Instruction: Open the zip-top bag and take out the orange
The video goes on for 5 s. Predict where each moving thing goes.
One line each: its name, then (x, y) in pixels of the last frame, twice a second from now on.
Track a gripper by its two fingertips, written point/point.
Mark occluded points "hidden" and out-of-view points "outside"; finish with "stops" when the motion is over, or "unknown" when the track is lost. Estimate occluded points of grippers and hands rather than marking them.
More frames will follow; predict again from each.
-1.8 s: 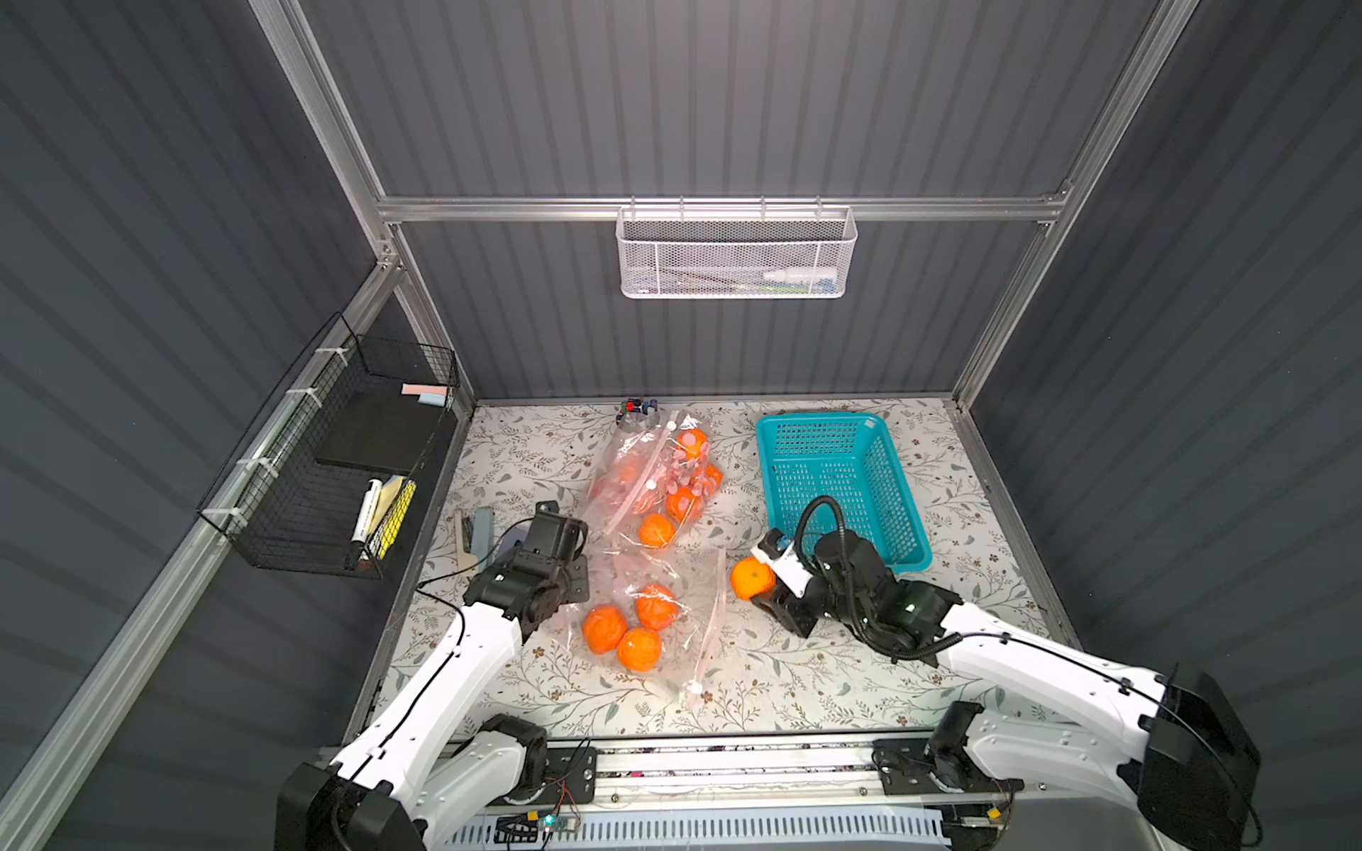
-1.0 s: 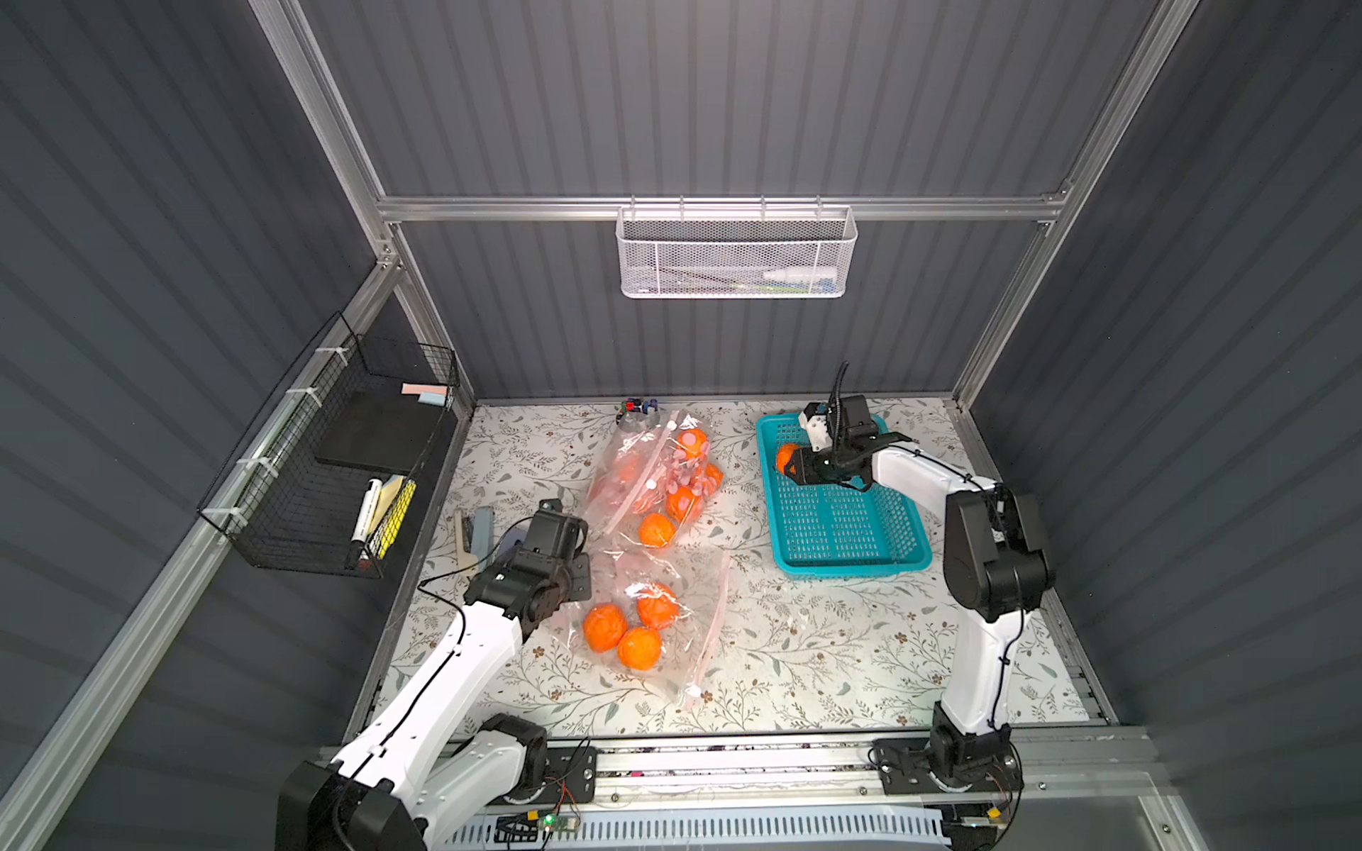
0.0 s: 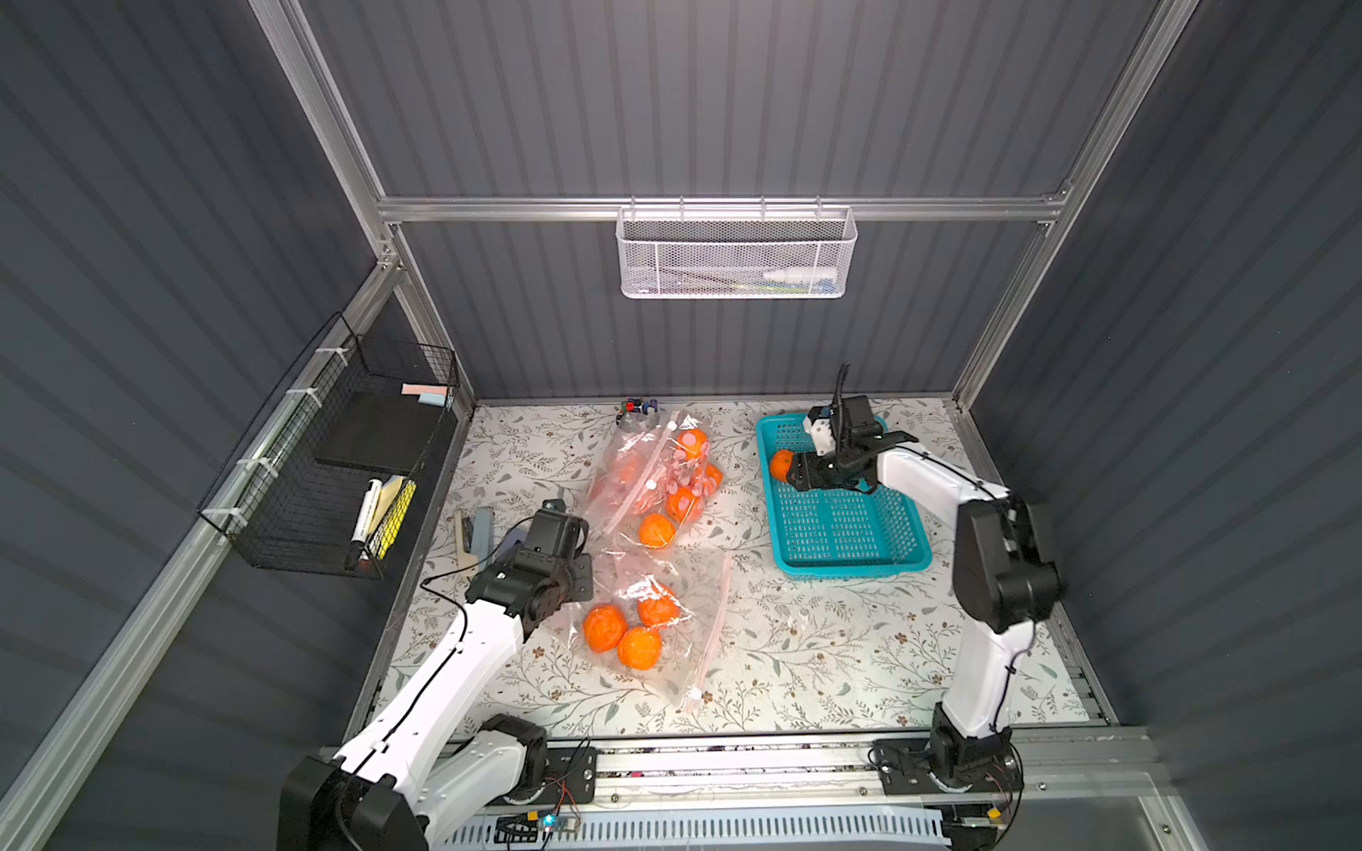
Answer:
orange: (604, 628) (604, 628) (604, 628) (604, 628) (604, 628) (607, 622) (620, 612) (630, 604) stops
robot's left gripper: (569, 573)/(570, 573) (571, 573)/(572, 573) (573, 572)/(574, 572) (573, 572)/(574, 572) (574, 573)/(575, 572) (581, 572)/(582, 572) (604, 560)/(605, 560) (621, 535)/(622, 535) (622, 531)/(642, 535) (566, 505)/(607, 508) (632, 594)/(632, 594)
robot's right gripper: (785, 476)/(815, 473) (752, 605)/(756, 599) (722, 635)/(723, 633) (716, 631)/(716, 629) (715, 621)/(715, 620) (679, 625)/(684, 615) (690, 639)/(696, 627) (698, 647)/(705, 632) (689, 646)/(699, 623) stops

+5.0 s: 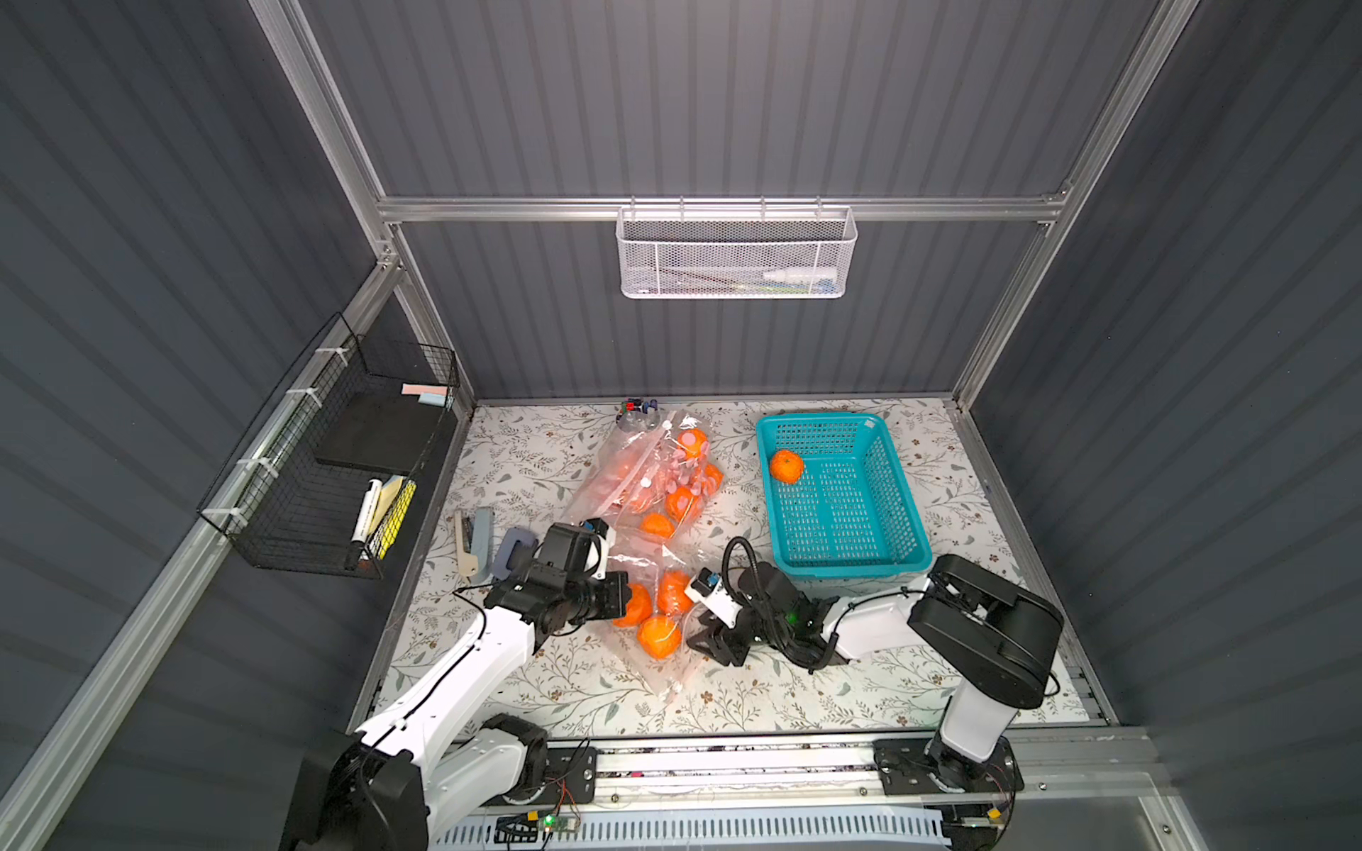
orange: (675, 594) (675, 591) (675, 588) (673, 573) (671, 562) (667, 558) (668, 555) (694, 572) (728, 532) (784, 493) (824, 463)
robot's right gripper: (687, 642)/(698, 619) (693, 641)/(704, 618) (682, 639)/(693, 610) (664, 631)/(675, 597) (682, 585)/(707, 554) (664, 584)/(687, 550) (646, 564)/(670, 532) (678, 580)/(696, 555) (715, 537)/(734, 515) (813, 443)/(838, 445) (815, 447)/(837, 452)

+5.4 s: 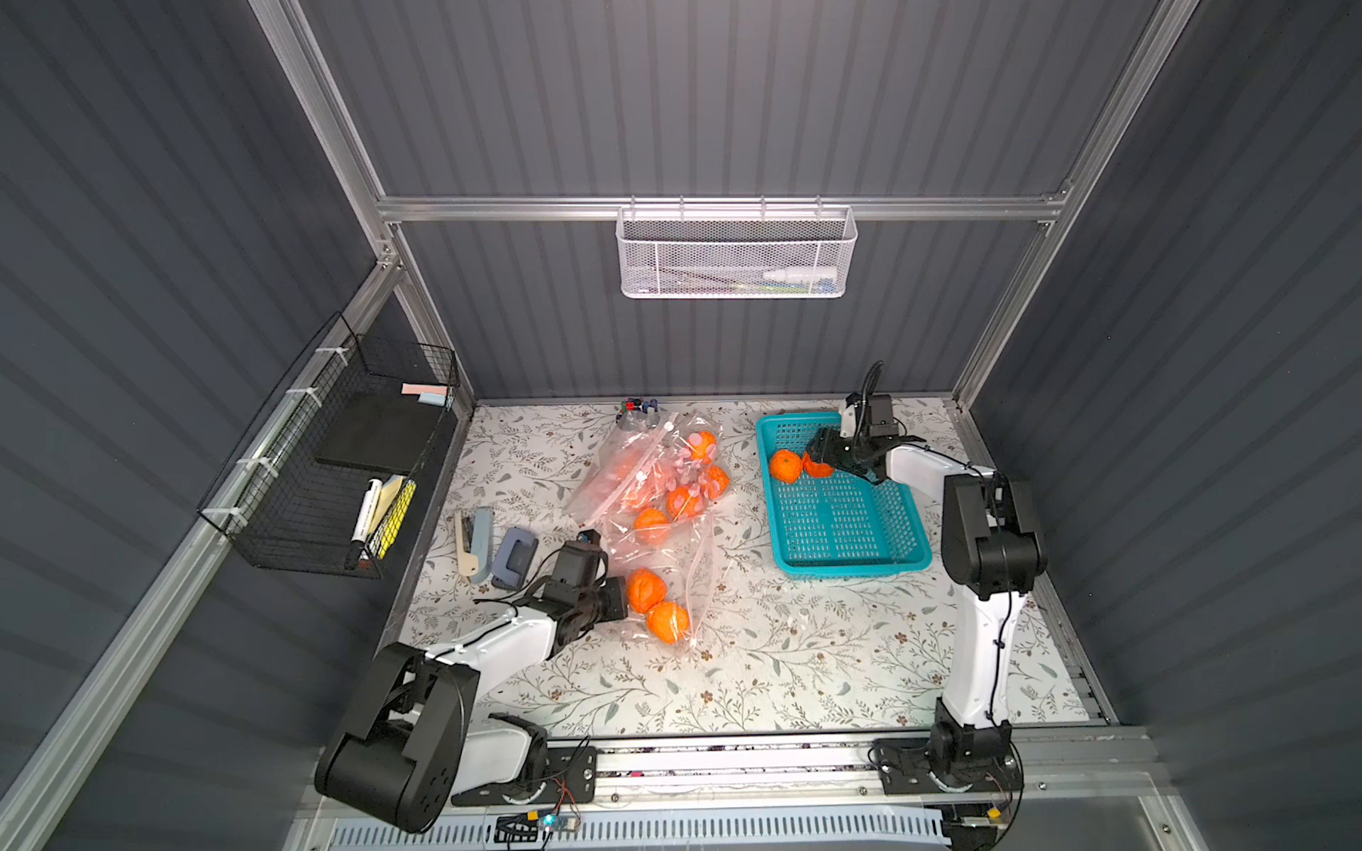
orange: (668, 621) (668, 621) (668, 621) (668, 621) (654, 628) (634, 638) (645, 631) (699, 581) (768, 511) (858, 468) (855, 467)
clear zip-top bag: (662, 589) (662, 589) (662, 589) (659, 592) (649, 598) (637, 604) (641, 604) (655, 600) (668, 596) stops
robot's right gripper: (807, 446)/(831, 453) (833, 433)/(859, 437) (716, 573)/(720, 567) (697, 597)/(700, 593) (679, 646)/(684, 615) (639, 664)/(642, 624) (635, 657)/(640, 628) (707, 615)/(719, 588) (761, 531)/(783, 513) (840, 472)/(866, 471) (841, 462)/(868, 464)

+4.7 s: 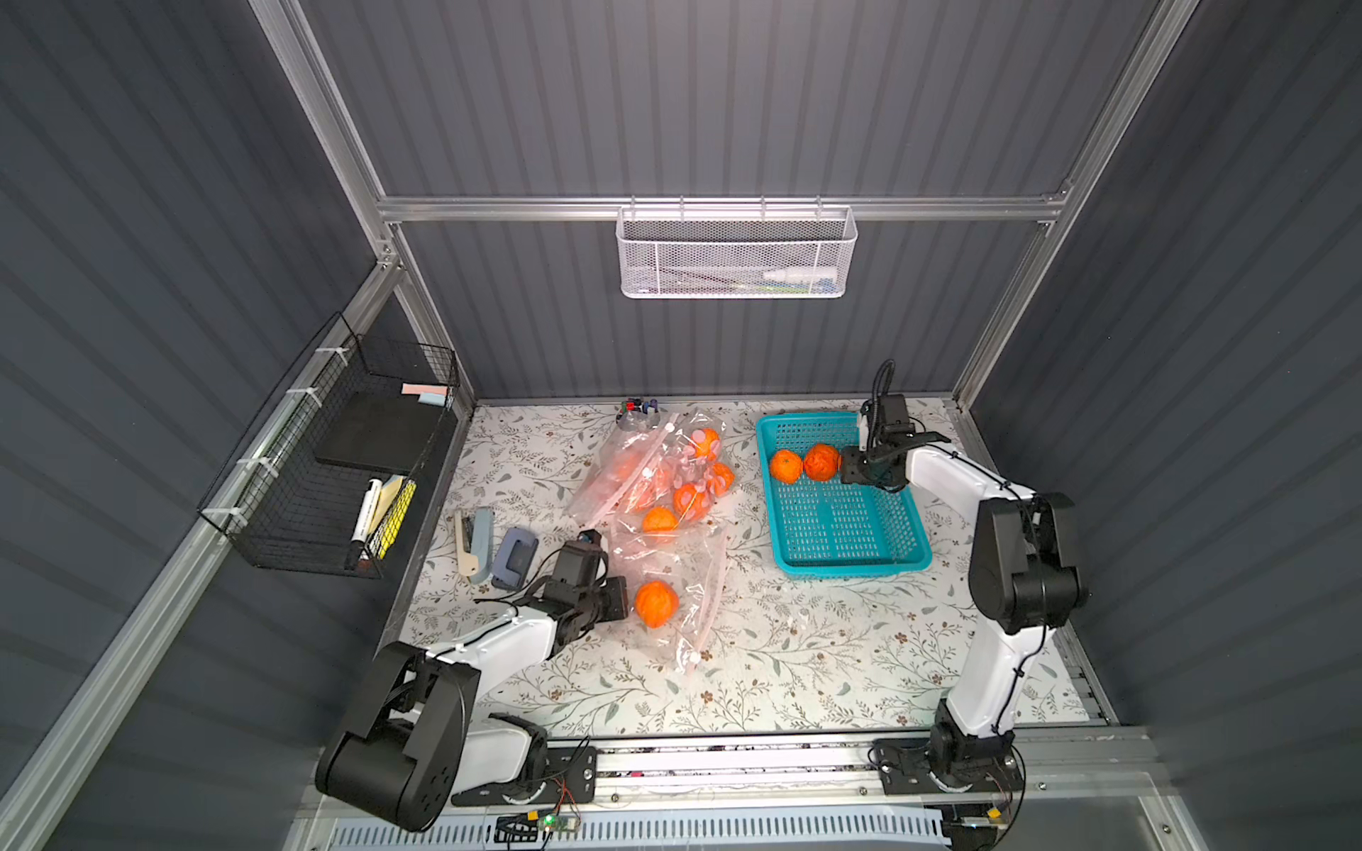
clear zip-top bag: (668, 596) (668, 596) (668, 596) (668, 596) (667, 596) (659, 599) (646, 601) stops
robot's right gripper: (842, 468)/(868, 470) (839, 464)/(870, 466) (842, 456)/(874, 458) (764, 518)/(773, 512) (714, 603)/(716, 600) (701, 605)/(703, 601) (656, 625)/(665, 592) (642, 631)/(653, 598) (663, 630)/(669, 607) (641, 636)/(654, 594) (646, 636)/(654, 605)

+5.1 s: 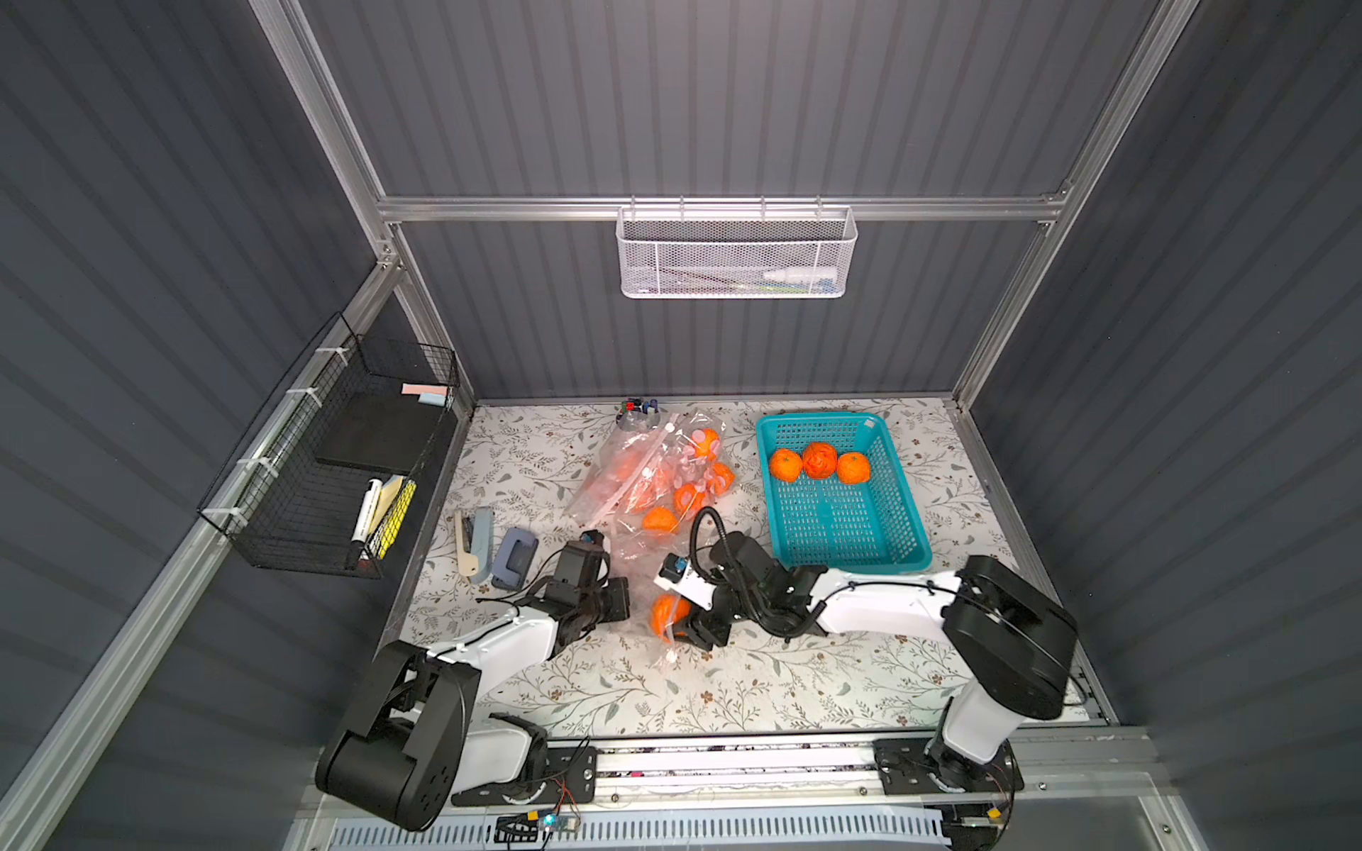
orange: (668, 617) (765, 524) (806, 497) (798, 496) stops
robot's left gripper: (622, 595)/(622, 595) (622, 595)/(623, 595) (622, 596)/(623, 595) (622, 596)/(623, 596) (622, 596)/(622, 596) (614, 583)/(619, 582) (592, 520)/(601, 519) (578, 532)/(588, 532) stops
robot's right gripper: (663, 632)/(672, 601) (747, 548)/(770, 524) (802, 491)/(831, 487) (782, 495)/(809, 493) (774, 485)/(809, 485) (798, 456)/(836, 452) (758, 442)/(775, 444) (667, 433)/(682, 444) (645, 441)/(647, 444) (630, 409)/(631, 410) (629, 414)/(634, 419)

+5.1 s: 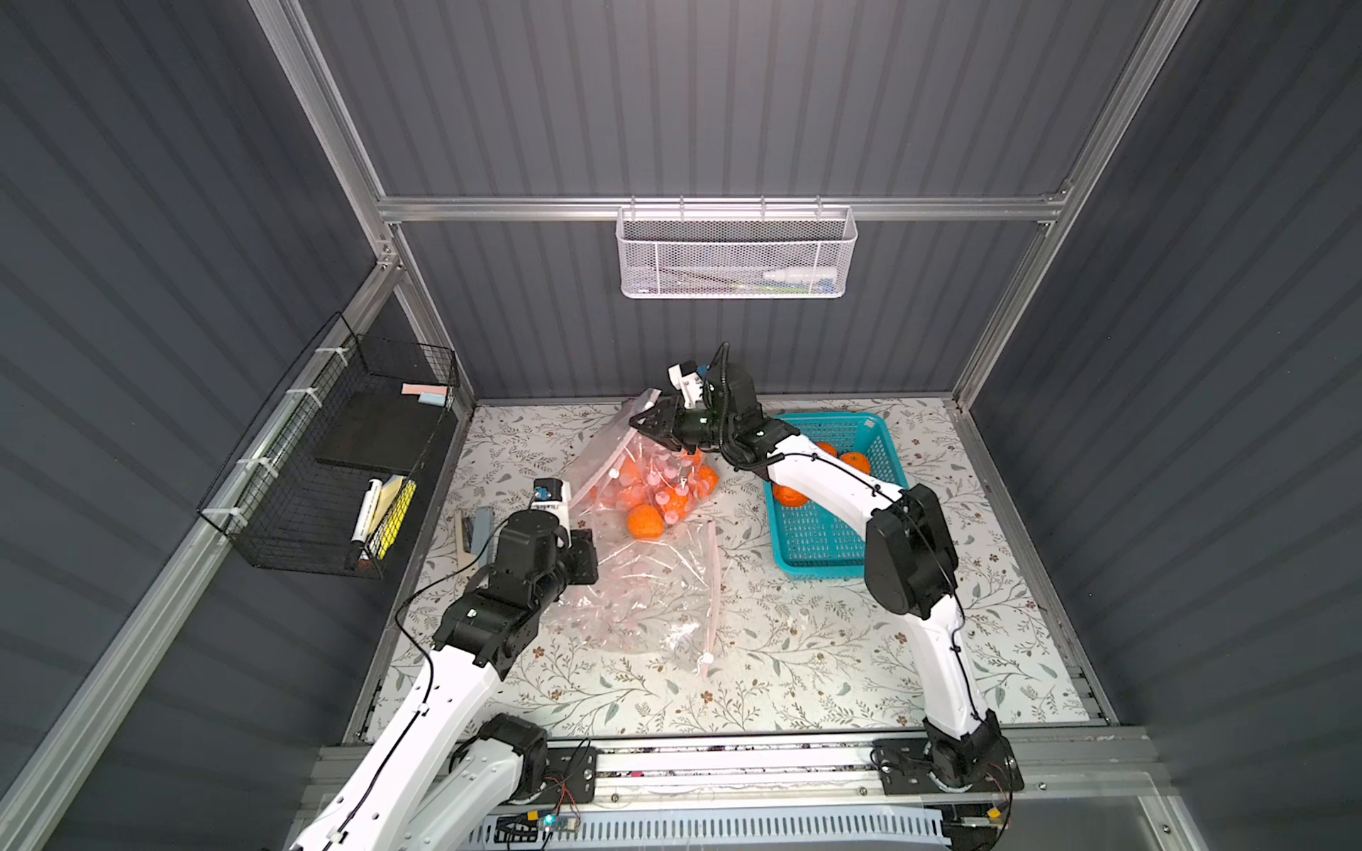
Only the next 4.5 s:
dotted zip-top bag of oranges: (649, 472) (649, 477) (649, 477) (647, 474) (637, 460) (628, 445) (626, 463) (626, 504) (622, 546) (625, 545)
robot's left gripper: (580, 534)/(591, 534) (580, 534)/(591, 534) (581, 535)/(592, 535) (581, 535)/(592, 535) (581, 535)/(592, 535) (581, 535)/(592, 535) (550, 524)/(562, 523) (493, 478)/(514, 473) (583, 446)/(610, 456) (663, 493)/(686, 522)
robot's right gripper: (630, 420)/(635, 424) (638, 469)/(650, 475) (624, 456)/(633, 459) (623, 457)/(630, 458) (622, 455)/(622, 455) (652, 373)/(652, 373) (680, 355)/(680, 355) (653, 413)/(653, 413) (667, 503)/(668, 503) (675, 482)/(676, 482)

